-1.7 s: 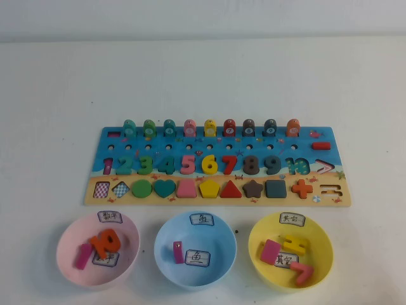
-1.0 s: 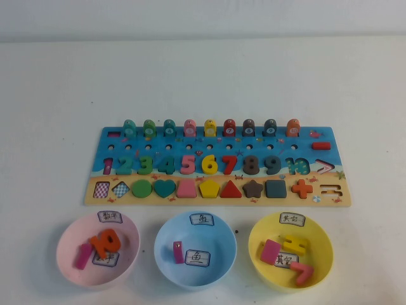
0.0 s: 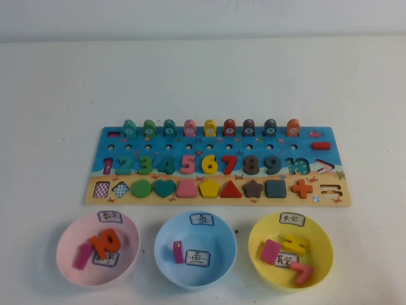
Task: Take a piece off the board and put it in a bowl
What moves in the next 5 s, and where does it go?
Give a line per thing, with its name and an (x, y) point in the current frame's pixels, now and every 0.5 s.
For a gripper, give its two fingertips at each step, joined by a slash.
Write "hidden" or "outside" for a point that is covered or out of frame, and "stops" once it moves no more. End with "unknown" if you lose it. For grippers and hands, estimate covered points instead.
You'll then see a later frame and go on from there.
robot's left gripper: outside (25, 233)/(25, 233) (55, 204)/(55, 204) (74, 188)/(74, 188) (122, 171)/(122, 171) (130, 181)/(130, 181) (134, 178)/(134, 190) (141, 169)/(139, 188) (142, 175)/(140, 194) (142, 174)/(139, 195) (143, 178)/(141, 198)

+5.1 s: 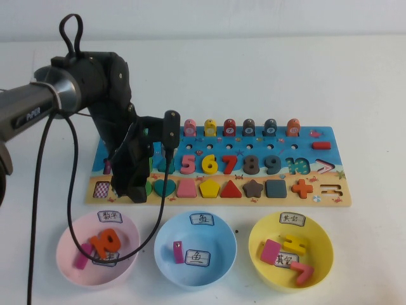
green circle piece: (142, 188) (142, 188) (142, 188) (142, 188) (142, 180) (141, 168) hidden hidden hidden hidden hidden
robot's left gripper: (143, 178)/(141, 198) (143, 178)/(140, 198) (143, 178)/(140, 198) (143, 180)/(141, 194) (142, 181)/(140, 194) (138, 165)/(137, 179) (156, 133)/(167, 146) (281, 188)/(295, 206) (278, 233)/(293, 249) (279, 246)/(295, 260) (273, 253)/(288, 267)

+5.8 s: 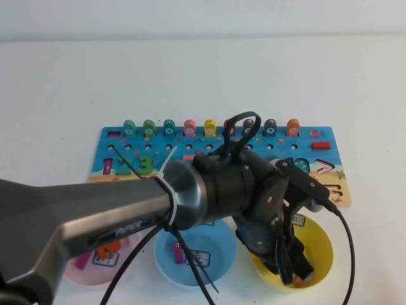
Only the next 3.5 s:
yellow bowl: (291, 252) (284, 253) stops
robot's left gripper: (269, 249)/(283, 263) (263, 247)/(284, 266) (265, 231)/(285, 249) (252, 197)/(252, 197) (185, 216)/(185, 217) (166, 238)/(166, 238) (59, 194)/(59, 194) outside

